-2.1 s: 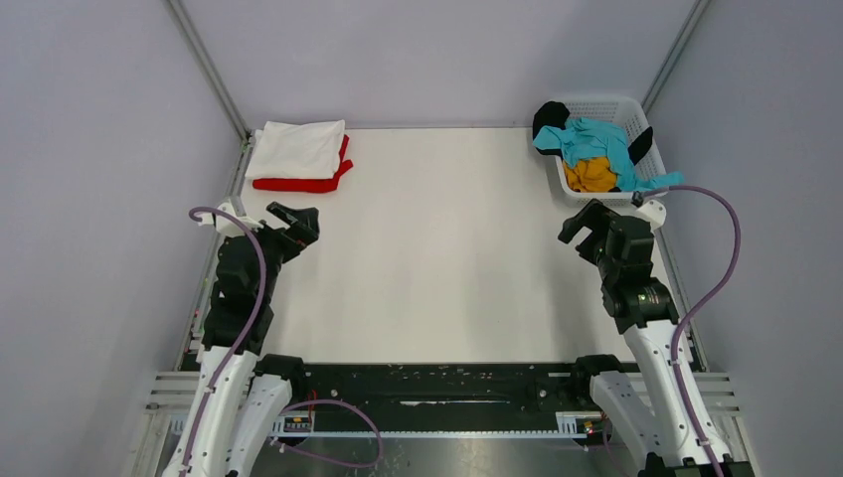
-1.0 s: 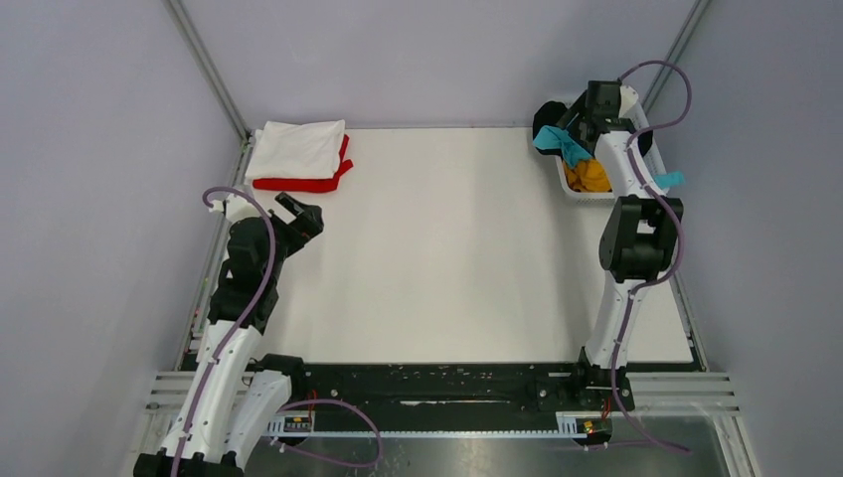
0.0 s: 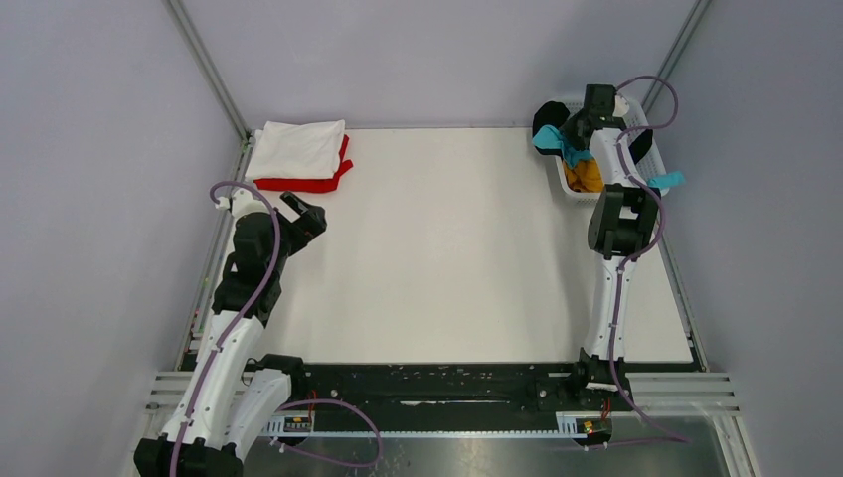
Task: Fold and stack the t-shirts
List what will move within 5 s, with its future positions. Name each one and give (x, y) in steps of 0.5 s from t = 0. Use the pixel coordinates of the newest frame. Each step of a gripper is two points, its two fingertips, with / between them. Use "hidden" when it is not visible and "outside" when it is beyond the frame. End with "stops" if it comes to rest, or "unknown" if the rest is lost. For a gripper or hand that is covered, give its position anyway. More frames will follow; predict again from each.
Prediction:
teal t-shirt: (599, 149) (601, 148) (611, 141) (605, 113) (532, 131) (437, 268) (441, 295) (442, 296) (443, 295) (446, 278) (442, 238)
robot's left gripper: (290, 229)/(320, 208) (293, 229)/(323, 209) (297, 227)/(326, 206) (293, 223)/(322, 203) (293, 223)/(321, 204) (296, 241)/(323, 218) (327, 275)/(354, 253) (333, 341)/(365, 324) (378, 330)/(379, 329) (388, 276)/(389, 276) (365, 190)/(366, 190)
robot's right gripper: (562, 133)/(568, 139) (570, 141)/(570, 141) (613, 86)/(613, 86) (632, 3)/(633, 4) outside (503, 118)/(504, 118) (529, 220)/(558, 239) (522, 254)/(552, 271) (515, 270)/(524, 275) (524, 245)/(524, 245) (565, 163)/(565, 163)

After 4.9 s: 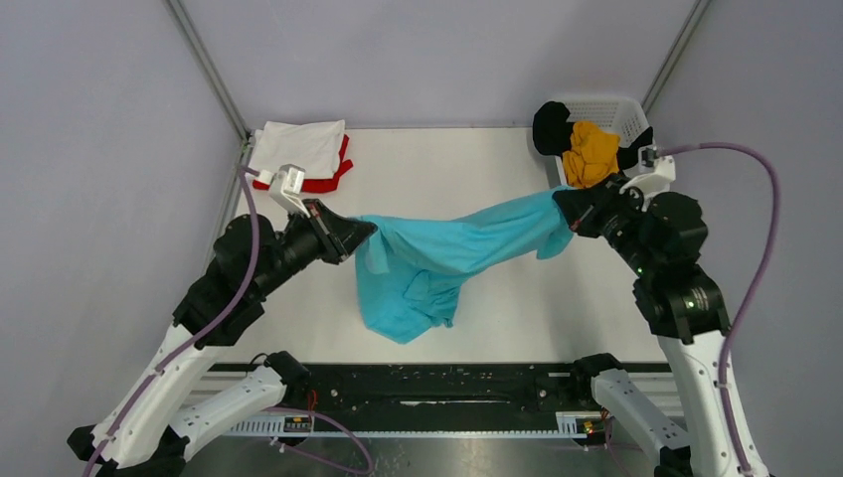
teal t-shirt: (445, 257) (434, 186) (440, 151) (451, 260) (471, 269) (469, 269) (453, 257) (447, 241) stops
robot's left gripper: (375, 224)/(376, 224) (334, 84)/(335, 84) (322, 114)/(324, 114) (361, 319)/(368, 314) (359, 290)/(390, 276) (389, 249)/(420, 236) (370, 274)/(398, 258) (397, 292)/(426, 278) (332, 286)/(365, 266) (329, 316)/(346, 305) (341, 307)/(351, 301)
robot's right gripper: (555, 191)/(555, 191) (554, 76)/(554, 76) (559, 93)/(559, 93) (552, 238)/(555, 239) (556, 231)/(594, 243) (517, 287)/(552, 302) (478, 226)/(508, 239) (458, 185)/(488, 193) (512, 207)/(549, 215) (525, 262)/(560, 275) (526, 265)/(561, 278)

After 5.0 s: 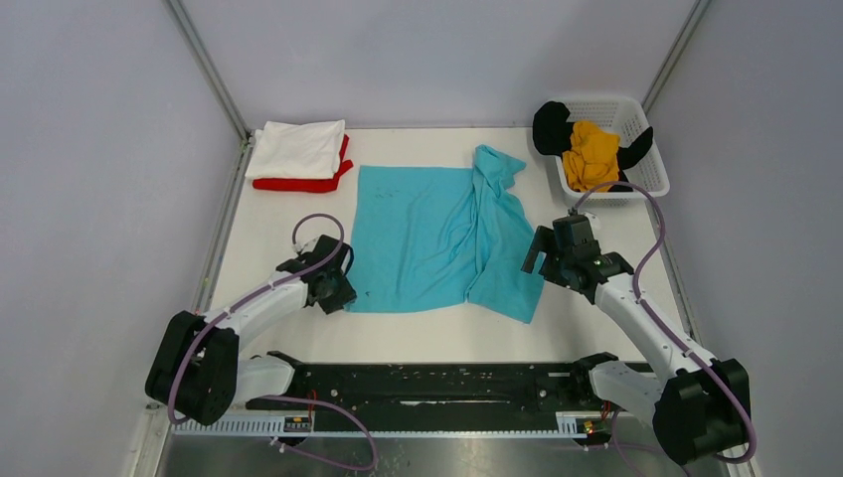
teal t-shirt: (447, 240) (447, 240) (446, 240) (445, 236) (444, 223) (455, 252) (467, 308) (451, 302) (440, 297) stops
robot's left gripper: (342, 306)/(351, 301) (350, 301)/(350, 301) (350, 300)/(350, 299) (346, 292)/(347, 292) (323, 196)/(324, 196) (182, 148)/(183, 148) (204, 161)/(205, 161) (293, 188)/(294, 187) (310, 200)/(311, 200) (311, 182)/(337, 163) (333, 212)/(363, 192)
robot's right gripper: (526, 265)/(561, 278) (520, 281)/(554, 294) (512, 315)/(532, 320) (525, 310)/(525, 310) (580, 214)/(580, 214) (754, 187)/(754, 187) (744, 188)/(744, 188) (592, 188)/(592, 188) (541, 190)/(541, 190) (506, 168)/(527, 171) (472, 199)/(503, 208)

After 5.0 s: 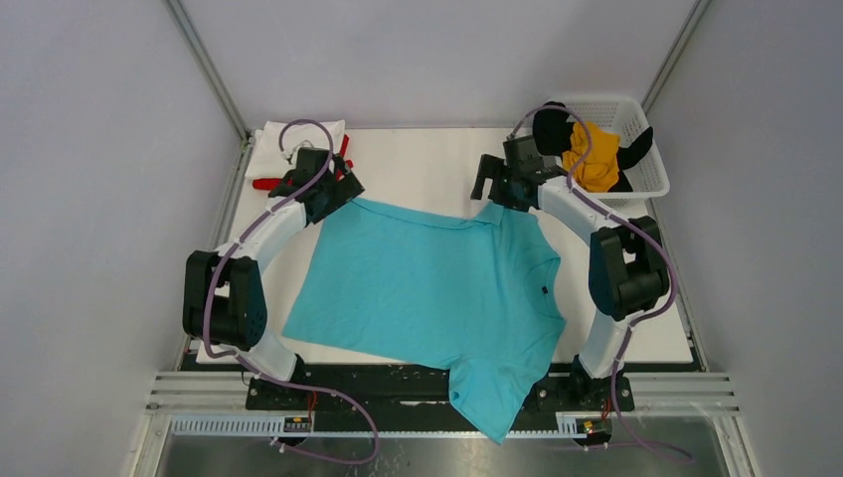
robot's left gripper: (330, 210)/(360, 189) (354, 235)/(383, 217) (350, 242)/(379, 224) (349, 231)/(378, 211) (354, 207)/(381, 188) (334, 191)/(359, 170) (335, 185)/(357, 161) (332, 190)/(354, 166) (340, 205)/(365, 182) (345, 224)/(374, 204) (356, 257)/(388, 242)
robot's right gripper: (473, 196)/(504, 204) (465, 212)/(493, 227) (449, 152)/(475, 168) (465, 200)/(493, 212) (459, 227)/(488, 236) (432, 214)/(460, 224) (440, 175)/(464, 194) (457, 172)/(482, 190) (480, 169)/(502, 189) (480, 187)/(510, 199) (486, 253)/(519, 259)

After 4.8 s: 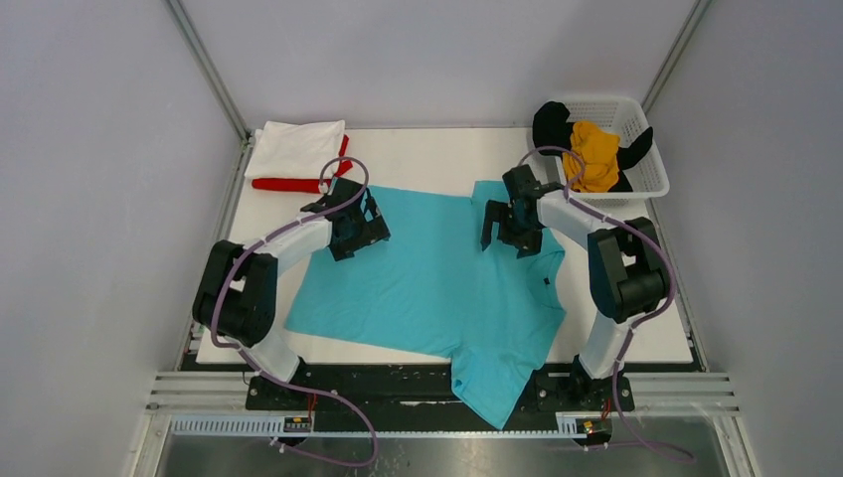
teal t-shirt: (439, 282) (440, 271) (441, 255) (441, 252) (441, 252) (442, 252) (443, 252) (443, 252) (443, 252) (443, 256) (443, 262)
robot's left gripper: (353, 253)/(385, 237) (361, 240)/(393, 226) (355, 230)/(385, 213) (308, 306)/(336, 279) (294, 319)/(309, 300) (298, 311)/(308, 298) (309, 294)/(309, 293) (303, 296)/(303, 296) (303, 297)/(303, 296) (301, 303)/(301, 303) (304, 315)/(304, 315)
robot's right gripper: (485, 248)/(518, 255) (484, 231)/(516, 237) (492, 204)/(525, 208) (514, 252)/(548, 262) (512, 256)/(544, 268) (512, 258)/(544, 270) (508, 260)/(540, 271) (479, 344)/(507, 337) (496, 363)/(509, 358) (511, 362)/(511, 362) (525, 365)/(525, 365)

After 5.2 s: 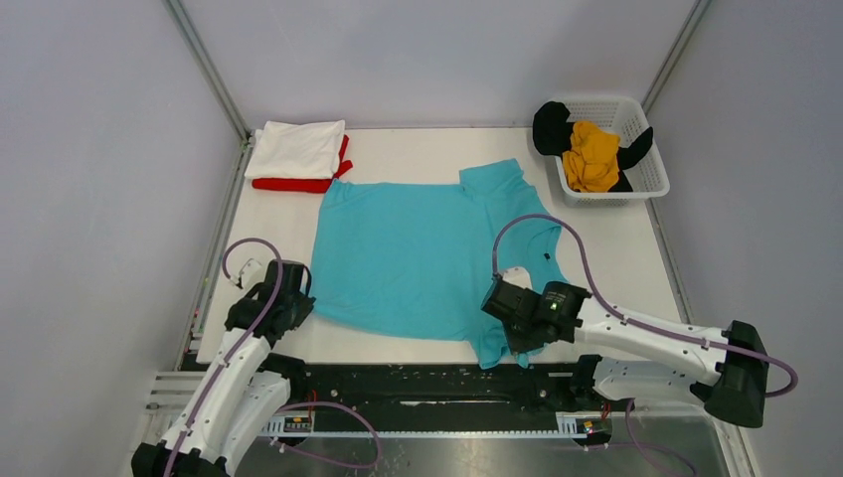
teal t-shirt: (443, 264) (443, 252) (443, 241) (443, 240) (443, 240) (443, 240) (443, 240) (445, 252) (457, 277) (461, 291) (461, 291)
robot's left gripper: (305, 308)/(305, 307) (308, 282)/(309, 281) (310, 264)/(311, 264) (305, 261)/(318, 247) (302, 260)/(328, 233) (309, 267)/(335, 240) (328, 263)/(353, 237) (336, 271)/(362, 246) (346, 313)/(371, 288) (346, 333)/(372, 306) (323, 277)/(354, 253)
robot's right gripper: (517, 346)/(517, 346) (524, 295)/(524, 295) (523, 269)/(523, 269) (509, 244)/(520, 244) (495, 255)/(530, 259) (455, 238)/(486, 245) (473, 253)/(505, 260) (481, 276)/(512, 285) (500, 306)/(534, 316) (515, 318)/(551, 330) (514, 278)/(550, 288)

